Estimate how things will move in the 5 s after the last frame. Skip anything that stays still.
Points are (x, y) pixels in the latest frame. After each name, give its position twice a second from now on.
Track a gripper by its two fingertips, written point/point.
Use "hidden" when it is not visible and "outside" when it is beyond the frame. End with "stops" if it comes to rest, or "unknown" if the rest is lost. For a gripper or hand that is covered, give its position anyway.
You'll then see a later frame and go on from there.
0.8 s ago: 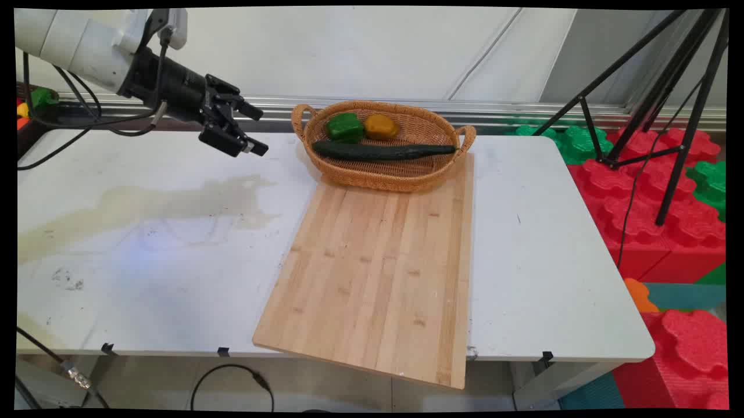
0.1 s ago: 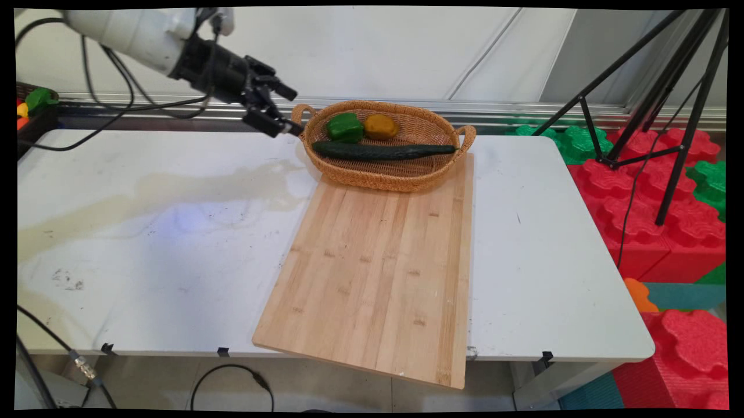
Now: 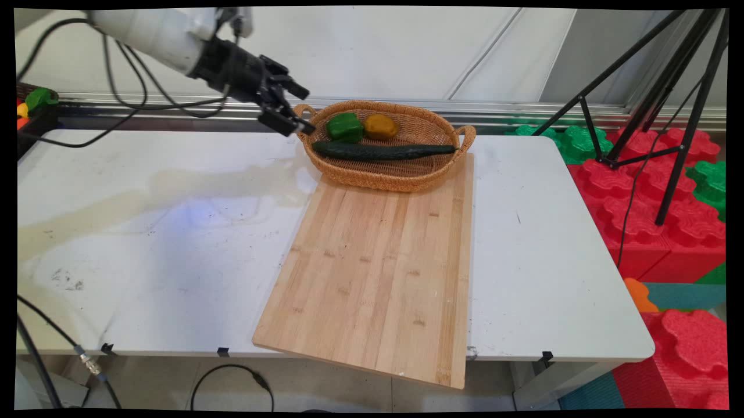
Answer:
long dark green cucumber: (381, 152) (381, 152) (381, 152) (381, 152) (381, 152) (381, 152) (381, 151) (382, 146) (381, 135) (376, 121) (366, 109)
black two-finger gripper: (313, 130)/(307, 94) (334, 137)/(339, 103) (359, 149)/(363, 116) (369, 155)/(371, 125) (379, 162)/(379, 134) (384, 162)/(384, 140) (385, 159)/(385, 144) (386, 155)/(386, 139) (385, 143)/(385, 128) (379, 130)/(378, 114) (369, 118)/(368, 103)

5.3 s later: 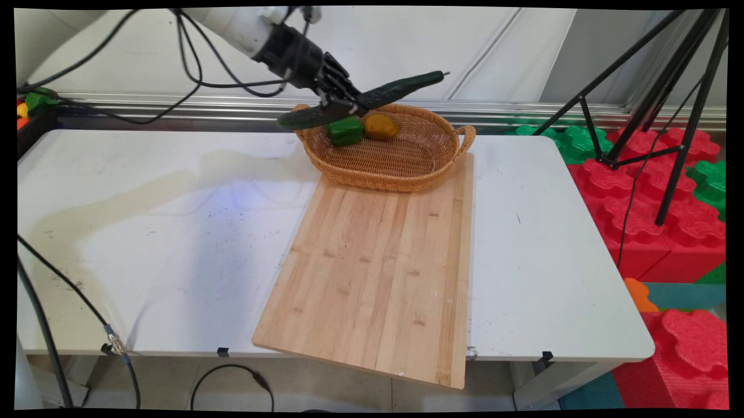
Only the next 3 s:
long dark green cucumber: (360, 102) (332, 126) (316, 163) (321, 205) (345, 238) (364, 263) (369, 272)
black two-finger gripper: (364, 111)/(363, 96) (335, 136)/(335, 120) (320, 174)/(321, 157) (325, 216)/(326, 199) (351, 250)/(352, 232) (371, 274)/(371, 256) (380, 287)/(380, 259)

